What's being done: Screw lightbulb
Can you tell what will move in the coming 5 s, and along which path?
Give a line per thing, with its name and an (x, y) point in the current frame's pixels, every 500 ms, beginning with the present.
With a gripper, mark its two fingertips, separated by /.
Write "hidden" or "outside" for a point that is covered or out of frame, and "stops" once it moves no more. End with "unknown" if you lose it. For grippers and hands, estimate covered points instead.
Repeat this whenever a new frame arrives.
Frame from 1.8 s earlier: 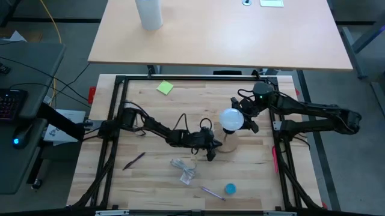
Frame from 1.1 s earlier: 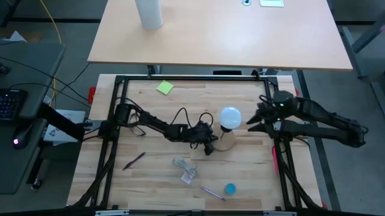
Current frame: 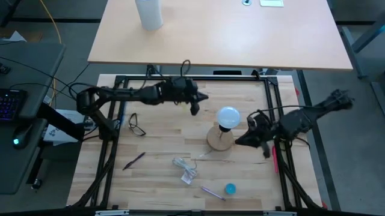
bundled white cord with tag: (186, 170) (186, 170) (186, 170) (187, 170) (193, 169) stops
robot's left gripper: (208, 98)/(208, 98) (216, 107)/(216, 107) (234, 106)/(234, 106) (235, 113)/(235, 113) (226, 118)/(226, 118) (214, 121)/(214, 121) (229, 112)/(229, 112) (228, 123)/(228, 123) (224, 122)/(224, 122) stops
robot's right gripper: (235, 142)/(235, 142) (220, 144)/(220, 144) (226, 134)/(226, 134) (230, 129)/(230, 129) (239, 123)/(239, 123) (243, 128)/(243, 128) (235, 133)/(235, 133) (234, 131)/(234, 131) (234, 131)/(234, 131) (234, 129)/(234, 129) (247, 115)/(247, 115)

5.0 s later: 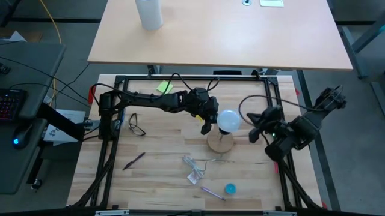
robot's left gripper: (224, 124)/(224, 124) (224, 122)/(224, 122) (223, 121)/(223, 121) (217, 95)/(217, 95) (214, 101)/(214, 101) (216, 108)/(216, 108) (216, 113)/(216, 113) (218, 122)/(218, 122) (212, 128)/(212, 128) (215, 105)/(215, 105) (220, 114)/(220, 114)
robot's right gripper: (247, 115)/(247, 115) (252, 110)/(252, 110) (247, 135)/(249, 126) (248, 142)/(250, 138) (240, 144)/(240, 144) (239, 137)/(239, 137) (242, 135)/(242, 135) (240, 124)/(240, 124) (243, 118)/(243, 118) (241, 133)/(241, 133) (237, 131)/(237, 131)

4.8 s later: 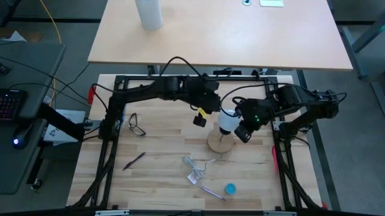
bundled white cord with tag: (196, 169) (202, 169) (209, 169) (215, 169) (221, 170) (224, 170) stops
robot's left gripper: (220, 109)/(220, 109) (219, 120)/(219, 120) (219, 130)/(219, 130) (206, 120)/(206, 120) (210, 148)/(210, 148) (215, 130)/(215, 130) (215, 121)/(215, 121) (213, 118)/(213, 118) (205, 134)/(205, 134) (210, 143)/(210, 143) (209, 143)/(209, 143)
robot's right gripper: (237, 132)/(237, 132) (241, 128)/(241, 128) (237, 112)/(237, 112) (250, 123)/(250, 123) (253, 126)/(253, 126) (253, 119)/(253, 119) (259, 115)/(259, 115) (266, 110)/(266, 110) (264, 102)/(264, 102) (248, 114)/(248, 114) (232, 121)/(232, 121)

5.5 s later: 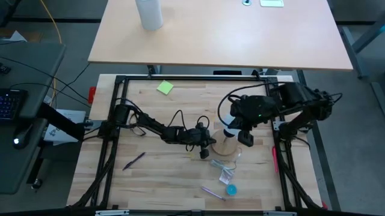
robot's right gripper: (229, 126)/(229, 126) (231, 130)/(231, 130) (224, 125)/(224, 125) (232, 137)/(232, 137) (240, 137)/(240, 137) (230, 108)/(230, 108) (237, 117)/(237, 117) (246, 122)/(246, 122) (256, 136)/(256, 136) (247, 128)/(247, 128) (246, 118)/(246, 118)

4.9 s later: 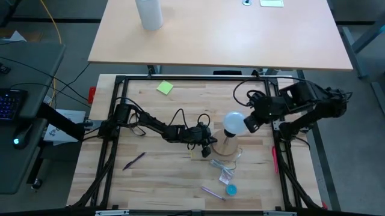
wooden lamp with white bulb: (230, 133) (230, 133) (230, 133) (230, 133) (228, 132) (224, 132) (222, 130) stops
robot's left gripper: (216, 140)/(216, 140) (216, 140)/(216, 140) (216, 140)/(216, 140) (216, 141)/(216, 141) (213, 141)/(213, 141) (208, 139)/(208, 139) (202, 135)/(202, 135) (189, 133)/(189, 133) (200, 97)/(200, 97) (224, 96)/(224, 96) (226, 105)/(226, 105)
robot's right gripper: (248, 122)/(248, 122) (253, 101)/(253, 101) (261, 97)/(261, 97) (262, 97)/(262, 97) (263, 97)/(263, 97) (263, 99)/(263, 99) (262, 99)/(262, 99) (261, 102)/(261, 102) (254, 126)/(254, 126) (239, 141)/(239, 141) (224, 138)/(224, 138)

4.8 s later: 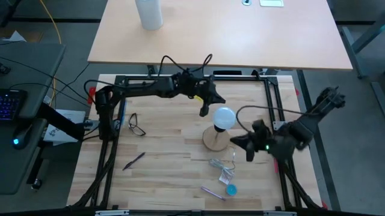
wooden lamp with white bulb: (220, 128) (220, 129) (218, 126) (208, 133) stops
bundled white cord with tag: (224, 169) (224, 169) (235, 154) (235, 125) stops
robot's left gripper: (225, 101)/(225, 101) (227, 110)/(227, 110) (217, 115)/(217, 115) (202, 113)/(202, 113) (206, 115)/(206, 115) (205, 128)/(205, 128) (198, 135)/(198, 135) (197, 137)/(197, 137) (200, 137)/(200, 137) stops
robot's right gripper: (232, 140)/(232, 140) (224, 132)/(224, 132) (239, 117)/(239, 117) (239, 123)/(239, 123) (221, 140)/(221, 140) (220, 136)/(220, 136) (229, 147)/(229, 146) (225, 146)/(225, 135) (217, 128)/(222, 119) (212, 130)/(217, 120) (210, 129)/(217, 120)

